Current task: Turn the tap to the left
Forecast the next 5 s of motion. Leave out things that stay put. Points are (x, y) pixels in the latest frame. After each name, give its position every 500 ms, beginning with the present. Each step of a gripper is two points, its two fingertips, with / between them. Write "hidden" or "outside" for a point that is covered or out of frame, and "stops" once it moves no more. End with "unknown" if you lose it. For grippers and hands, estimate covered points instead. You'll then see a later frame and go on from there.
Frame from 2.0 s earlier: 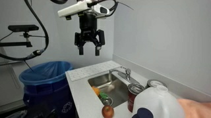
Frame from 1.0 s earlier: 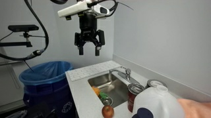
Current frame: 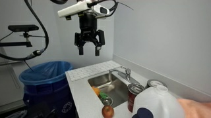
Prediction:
gripper: (97, 56)/(82, 55) (97, 56)/(83, 55) (113, 51)/(99, 51) (116, 51)/(102, 51) (116, 51)/(103, 51) (121, 57)/(109, 57) (126, 71)/(114, 69) (127, 71)/(115, 70) (132, 73)/(121, 71) (131, 75)/(120, 74) (129, 75)/(118, 73)

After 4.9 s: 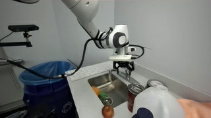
chrome tap spout: (118, 72) (117, 71) (117, 70) (116, 69) (117, 68) (117, 67) (118, 67) (119, 66) stops
gripper: (129, 75)/(118, 74) (125, 74)/(113, 72) (112, 72)/(102, 70) (111, 71)/(101, 69) (112, 68)/(102, 66) (112, 65)/(103, 64) (113, 64)/(104, 63) (114, 63)/(105, 61) stops

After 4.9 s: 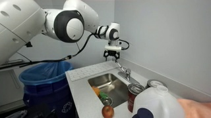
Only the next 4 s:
gripper: (115, 62)/(107, 61) (114, 62)/(105, 61) (111, 60)/(101, 59) (107, 57)/(96, 57) (105, 54)/(94, 54) (104, 53)/(94, 53) stops

